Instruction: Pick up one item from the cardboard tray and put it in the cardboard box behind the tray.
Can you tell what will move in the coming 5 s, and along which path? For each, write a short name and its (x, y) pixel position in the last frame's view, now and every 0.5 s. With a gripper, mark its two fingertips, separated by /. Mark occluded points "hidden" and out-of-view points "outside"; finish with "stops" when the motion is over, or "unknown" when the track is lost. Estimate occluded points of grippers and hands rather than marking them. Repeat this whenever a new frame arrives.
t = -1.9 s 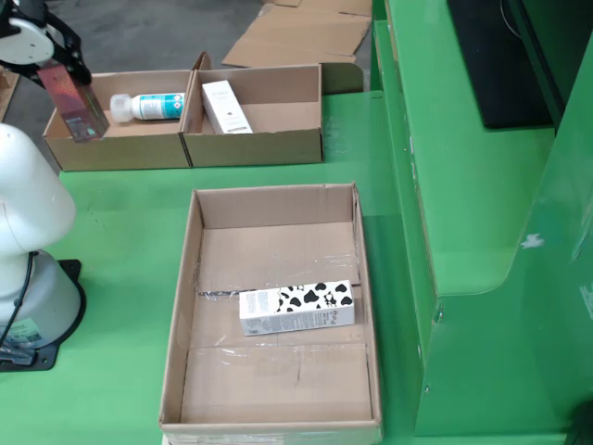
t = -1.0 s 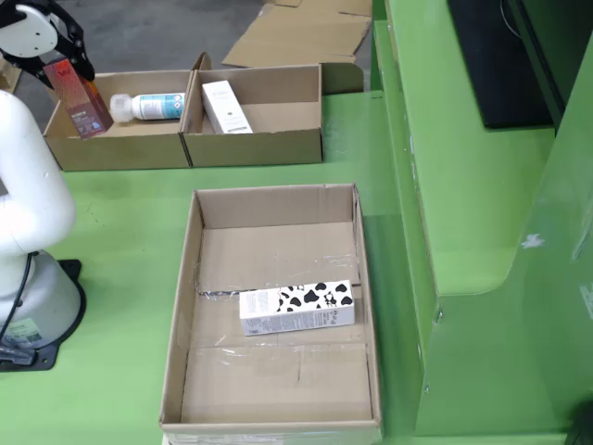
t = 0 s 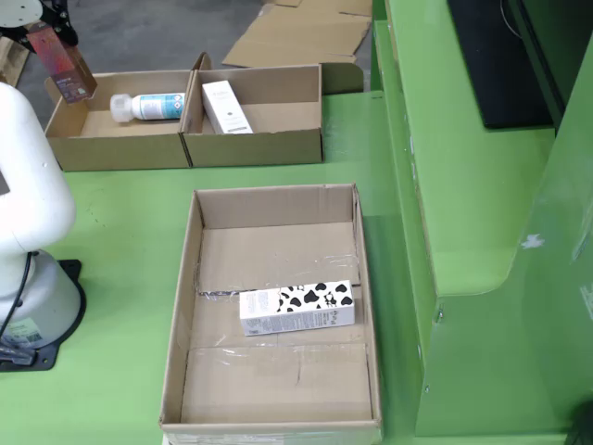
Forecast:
red carton: (62, 63) (59, 58) (75, 50) (102, 38) (128, 32) (118, 60) (105, 56) (104, 68) (107, 85) (111, 102) (113, 108)
robot's right gripper: (57, 52)/(84, 45) (55, 48)/(81, 41) (58, 38)/(83, 30) (100, 27)/(120, 13) (124, 20)/(144, 9) (118, 46)/(141, 43) (104, 51)/(128, 49) (92, 21)/(118, 21) (99, 50)/(124, 49) (109, 92)/(133, 90) (112, 101)/(136, 99)

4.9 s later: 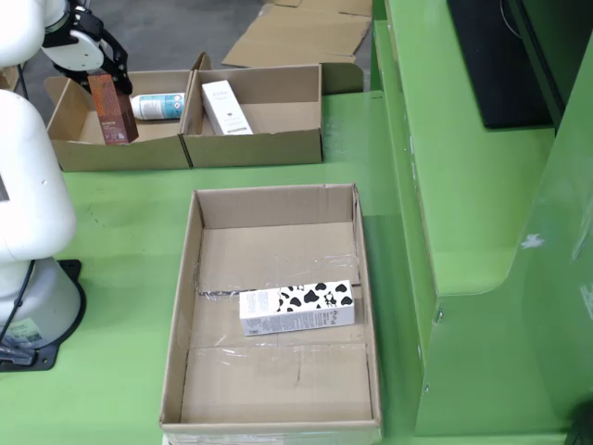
red carton: (113, 108) (113, 108) (113, 108) (116, 107) (122, 111) (131, 117) (136, 112) (140, 101) (140, 99) (154, 108) (163, 116)
white bottle with teal label: (149, 107) (149, 107) (149, 107) (149, 107) (149, 108) (148, 115) (146, 122) (146, 118) (148, 111) stops
robot's right gripper: (112, 101)/(136, 99) (112, 102)/(136, 99) (112, 102)/(136, 99) (112, 102)/(136, 99) (129, 109)/(153, 107) (138, 142)/(163, 140) (141, 123)/(165, 122) (143, 102)/(167, 101) (138, 101)/(171, 99) (126, 97)/(179, 94) (119, 94)/(181, 90)

